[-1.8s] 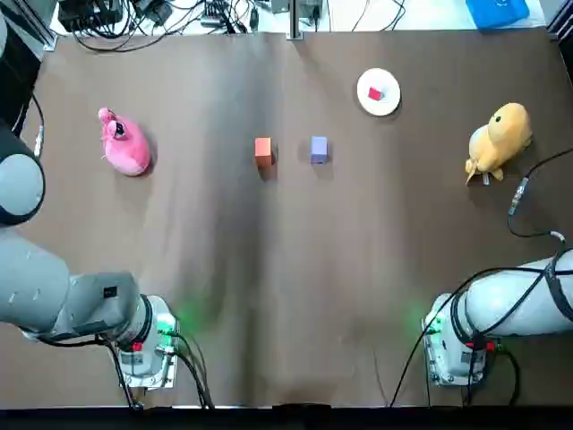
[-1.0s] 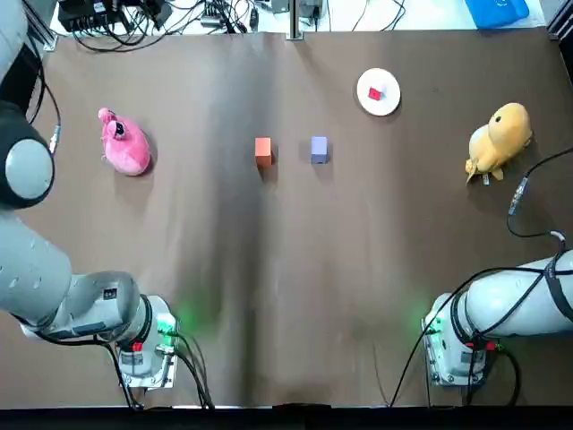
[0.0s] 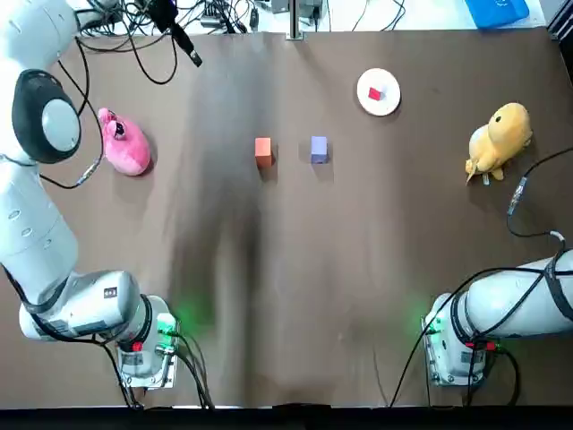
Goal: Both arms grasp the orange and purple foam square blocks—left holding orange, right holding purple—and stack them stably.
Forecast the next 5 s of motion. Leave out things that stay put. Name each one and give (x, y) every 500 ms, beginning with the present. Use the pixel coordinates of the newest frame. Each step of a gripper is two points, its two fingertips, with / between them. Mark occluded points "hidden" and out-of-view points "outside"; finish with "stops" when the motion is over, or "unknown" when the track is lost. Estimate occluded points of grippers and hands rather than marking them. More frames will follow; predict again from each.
left gripper: (197, 65)/(201, 63) (207, 84)/(217, 69) (216, 116)/(229, 94) (228, 137)/(237, 113) (240, 155)/(246, 129) (248, 160)/(253, 134) (251, 163)/(255, 136) (253, 168)/(255, 142) (256, 168)/(257, 141) (261, 165)/(261, 140) (267, 161)/(267, 140)
right gripper: outside outside (447, 14)/(469, 11) (426, 21)/(438, 21) (401, 25)/(405, 35) (375, 42)/(383, 63) (351, 76)/(362, 97) (338, 104)/(348, 126) (331, 120)/(339, 141) (327, 132)/(335, 152) (322, 139)/(329, 157)

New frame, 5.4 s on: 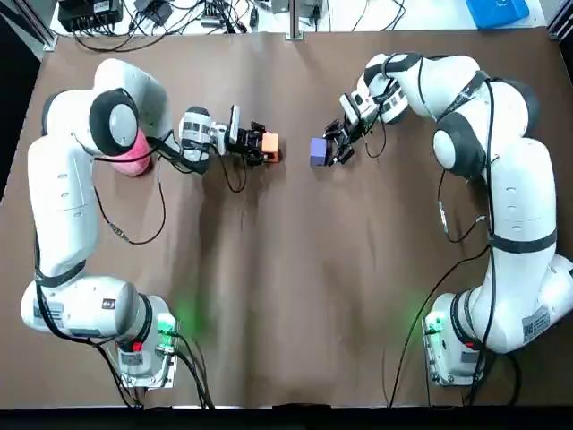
orange foam block: (270, 148) (285, 144) (290, 148) stops
purple foam block: (318, 151) (316, 154) (315, 147) (314, 129) (310, 118) (303, 125) (295, 132) (291, 136) stops
left gripper: (272, 157)/(271, 141) (286, 153)/(286, 137) (291, 158)/(291, 141) stops
right gripper: (318, 144)/(325, 161) (315, 146)/(320, 163) (314, 140)/(320, 156) (314, 122)/(320, 138) (310, 111)/(316, 127) (303, 118)/(308, 134) (295, 125)/(300, 141) (291, 129)/(296, 145) stops

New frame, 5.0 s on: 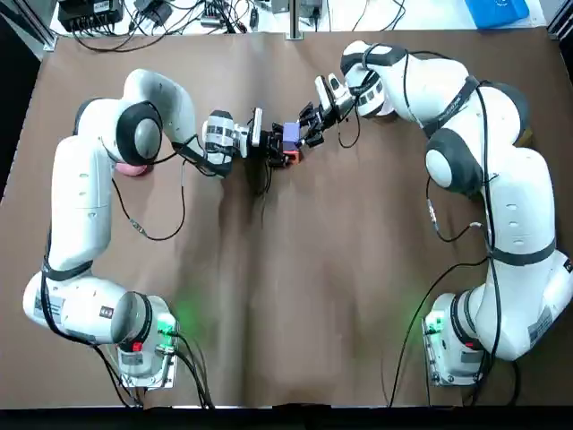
left gripper: (292, 159)/(292, 142) (292, 159)/(292, 142) (292, 159)/(292, 142) (292, 159)/(292, 142) (292, 159)/(292, 142) (292, 162)/(292, 139) (292, 163)/(292, 136) (290, 159)/(290, 133) (286, 158)/(286, 131) (282, 158)/(283, 131) (266, 146)/(268, 121)
right gripper: (291, 129)/(296, 145) (291, 129)/(296, 145) (291, 129)/(296, 145) (291, 129)/(297, 146) (290, 128)/(298, 150) (293, 130)/(301, 153) (296, 129)/(304, 153) (306, 122)/(313, 145) (322, 107)/(329, 128) (340, 83)/(344, 101) (360, 56)/(365, 63)

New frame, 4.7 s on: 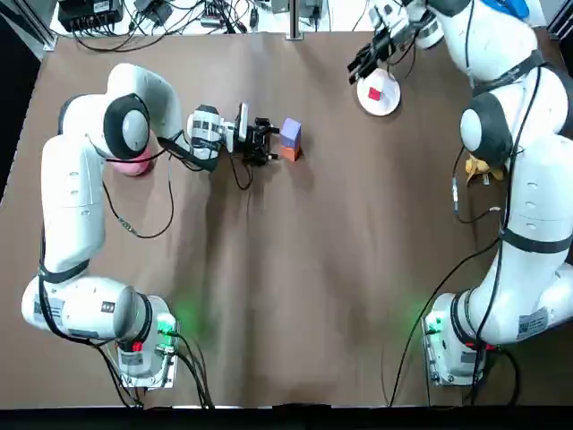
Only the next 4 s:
left gripper: (278, 157)/(280, 131) (255, 136)/(258, 111) (239, 109)/(241, 90) (213, 82)/(214, 74) (170, 79)/(184, 73) (123, 71)/(145, 71) outside outside outside
right gripper: (348, 68)/(351, 83) (370, 45)/(377, 45) (394, 15)/(413, 15) outside outside outside outside outside outside

